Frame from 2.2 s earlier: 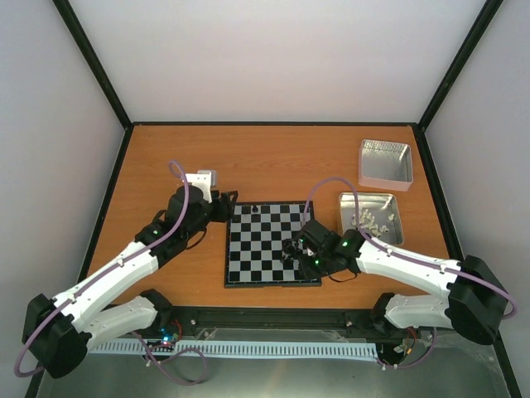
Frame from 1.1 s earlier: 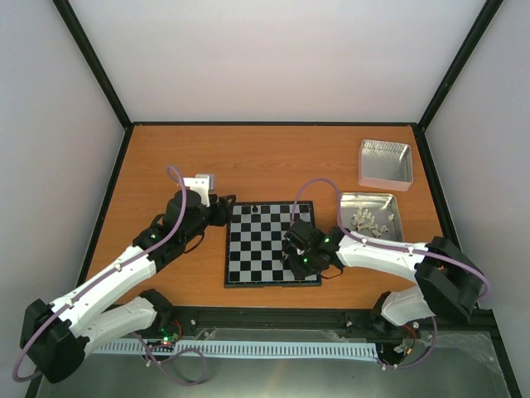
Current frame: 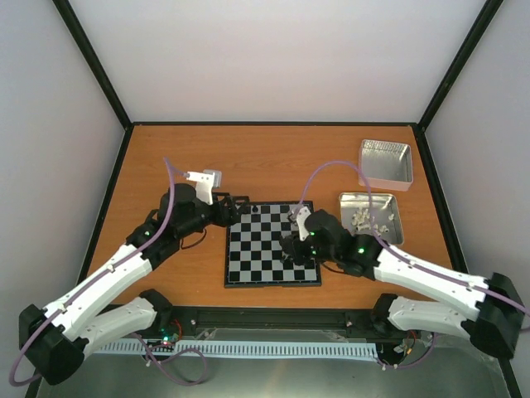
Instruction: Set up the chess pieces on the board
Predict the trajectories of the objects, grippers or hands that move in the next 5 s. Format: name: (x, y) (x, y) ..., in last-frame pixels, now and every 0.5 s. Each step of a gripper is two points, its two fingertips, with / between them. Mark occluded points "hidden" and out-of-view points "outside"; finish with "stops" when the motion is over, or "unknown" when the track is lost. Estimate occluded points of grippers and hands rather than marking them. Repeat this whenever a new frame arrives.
black chess pawn: (282, 242) (273, 225) (268, 217) (267, 218) (260, 214) (253, 211) hidden hidden hidden hidden hidden
robot's left gripper: (231, 196)/(249, 200) (259, 204)/(266, 213) (267, 213)/(269, 215) (268, 216)/(269, 217) (263, 215)/(264, 215) (245, 216)/(247, 216) (246, 215)/(248, 216) (246, 216)/(248, 216) (246, 215)/(250, 216) (244, 208)/(255, 209) (226, 201)/(241, 203)
robot's right gripper: (281, 242)/(284, 240) (270, 219)/(273, 215) (267, 222)/(269, 217) (266, 223)/(268, 219) (263, 226)/(274, 211) (278, 232)/(294, 220) (280, 230)/(296, 221) (278, 231)/(294, 222) (278, 232)/(293, 223) (280, 234)/(296, 226) (299, 254)/(312, 251)

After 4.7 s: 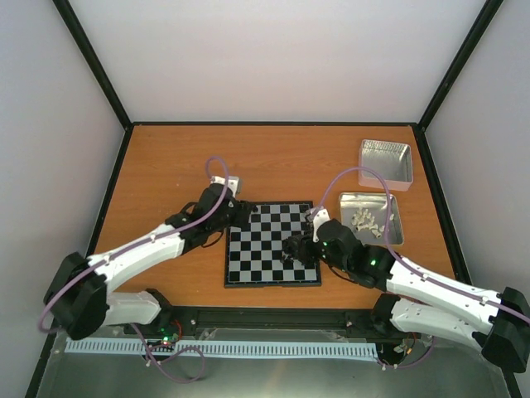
black chess piece: hidden hidden hidden hidden hidden hidden (286, 200) (280, 201) (278, 200) (279, 195) (254, 196)
robot's left gripper: (240, 204)/(252, 206) (220, 197)/(237, 199) (220, 199)/(237, 201) (221, 201)/(239, 203) (226, 203)/(243, 207) (244, 209)/(258, 218) (261, 208)/(272, 217) (271, 202)/(278, 208) (276, 202)/(278, 204) (278, 200)/(278, 201) (245, 200)/(247, 200)
robot's right gripper: (289, 239)/(303, 233) (300, 262)/(313, 259) (299, 270)/(310, 266) (297, 261)/(306, 258) (298, 254)/(303, 253) (295, 209)/(299, 211) (286, 196)/(287, 200) (280, 198)/(282, 203) (279, 195)/(280, 200) (280, 193)/(284, 206) (305, 198)/(317, 208)

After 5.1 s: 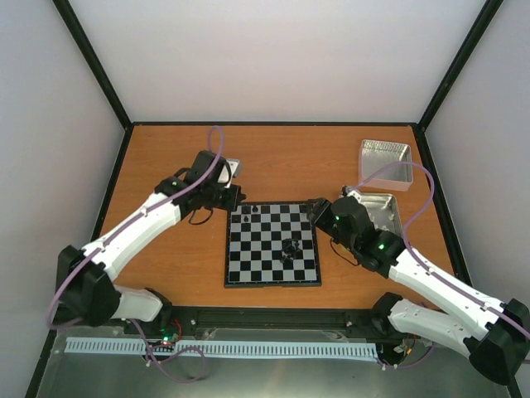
black chess piece: (243, 197) (251, 195) (269, 195) (283, 202) (294, 207) stops
robot's left gripper: (239, 197)/(241, 198) (249, 195)/(251, 195) (283, 201)/(284, 202) (297, 204)/(298, 205) (293, 207)/(294, 208) (294, 208)/(295, 209) (292, 207)/(296, 209) (294, 208)/(297, 209) (296, 204)/(297, 204) (293, 199)/(299, 201) (263, 200)/(273, 205)
robot's right gripper: (308, 202)/(322, 211) (314, 207)/(329, 215) (333, 211)/(349, 219) (341, 215)/(357, 224) (341, 216)/(357, 224) (341, 216)/(357, 224) (341, 216)/(357, 224) (341, 216)/(357, 224) (341, 217)/(357, 225) (340, 218)/(357, 226) (313, 237)/(329, 238)

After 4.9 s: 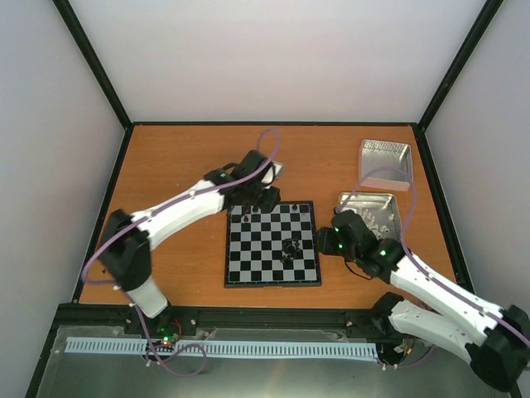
black chess piece: (287, 257) (287, 257) (287, 257) hidden hidden (297, 269) stops
black chess pawn: (298, 250) hidden hidden hidden hidden (303, 253) (306, 258) (306, 257) (302, 253) stops
robot's left gripper: (270, 197)/(280, 201) (230, 200)/(247, 205) (199, 191)/(221, 194) (197, 192)/(219, 194) (194, 190)/(217, 192) (170, 181)/(197, 182) (171, 183)/(199, 184) (173, 183)/(200, 184) (174, 183)/(201, 184) (176, 183)/(203, 185) (178, 184)/(205, 186)
robot's right gripper: (316, 234)/(333, 236) (295, 250)/(306, 249) (292, 254)/(300, 253) (293, 254)/(297, 253) (293, 252)/(294, 251) (281, 228)/(282, 228) (294, 217)/(295, 217) (303, 217)/(304, 217) (300, 216)/(309, 215) (302, 234)/(312, 233) (300, 246)/(308, 246)

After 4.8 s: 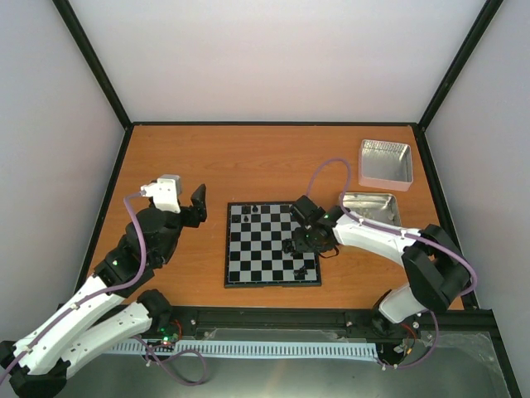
black chess pawn: (299, 253) hidden hidden hidden hidden hidden (282, 224) (279, 223) (278, 223) (278, 223) (279, 215)
robot's left gripper: (178, 184)/(205, 186) (178, 184)/(206, 186) (178, 184)/(206, 186) (178, 184)/(206, 186) (178, 184)/(206, 186) (181, 185)/(208, 188) (235, 201)/(255, 208) (272, 219)/(281, 223) (277, 222)/(280, 222) (280, 222)/(281, 222) (275, 216)/(277, 216)
robot's right gripper: (301, 246)/(311, 246) (300, 249)/(308, 249) (300, 253)/(309, 253) (299, 259)/(308, 258) (302, 261)/(309, 260) (305, 259)/(309, 259) (287, 233)/(290, 231) (278, 225)/(280, 222) (278, 227)/(281, 225) (279, 226)/(282, 224) (280, 230)/(291, 223)

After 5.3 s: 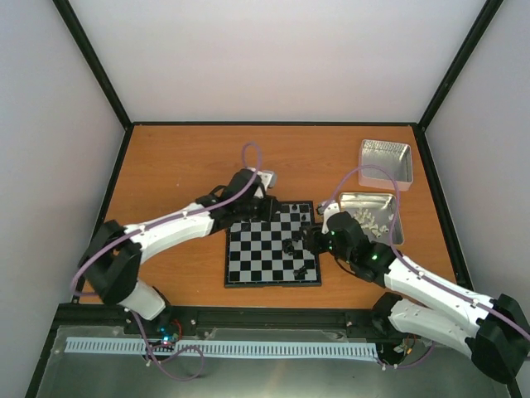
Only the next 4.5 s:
black chess pawn: (279, 208) hidden hidden (303, 218) (303, 218) (303, 218) hidden hidden hidden hidden
robot's left gripper: (279, 206)/(281, 206) (296, 212)/(297, 213) (297, 215)/(298, 216) (293, 213)/(301, 217) (275, 203)/(288, 209) (230, 206)/(250, 210) stops
robot's right gripper: (300, 229)/(314, 226) (318, 232)/(332, 233) (321, 231)/(335, 234) (321, 232)/(335, 234) (305, 236)/(319, 236) (292, 236)/(303, 235) (299, 241)/(309, 239) (296, 226)/(308, 223) (301, 217)/(312, 217) (300, 218)/(310, 218)

